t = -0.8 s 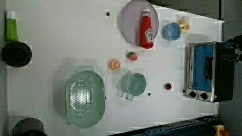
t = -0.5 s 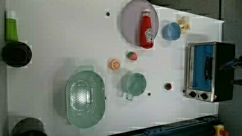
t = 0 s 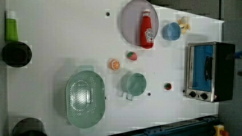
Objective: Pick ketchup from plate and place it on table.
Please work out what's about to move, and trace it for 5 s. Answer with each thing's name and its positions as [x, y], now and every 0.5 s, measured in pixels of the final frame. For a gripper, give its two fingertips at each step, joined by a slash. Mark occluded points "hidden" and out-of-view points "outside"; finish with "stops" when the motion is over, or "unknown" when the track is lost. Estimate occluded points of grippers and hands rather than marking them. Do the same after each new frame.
red ketchup bottle: [147, 30] [147, 30] [147, 30] [147, 30] [146, 30] [147, 28] [162, 24] [170, 38] [177, 54] [183, 69] [167, 67]
black robot gripper: [226, 57]/[236, 69] [181, 49]/[194, 57] [164, 42]/[177, 48] [147, 36]/[159, 38] [138, 38]/[150, 39] [139, 36]/[151, 37] [153, 33]/[165, 34] [160, 46]/[173, 47] [167, 60]/[180, 62] [173, 74]/[186, 75] [163, 70]/[176, 73]

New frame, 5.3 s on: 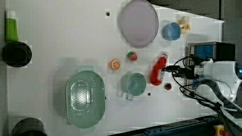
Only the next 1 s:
black robot gripper: [161, 70]/[175, 75] [178, 64]/[190, 72] [206, 55]/[216, 68]

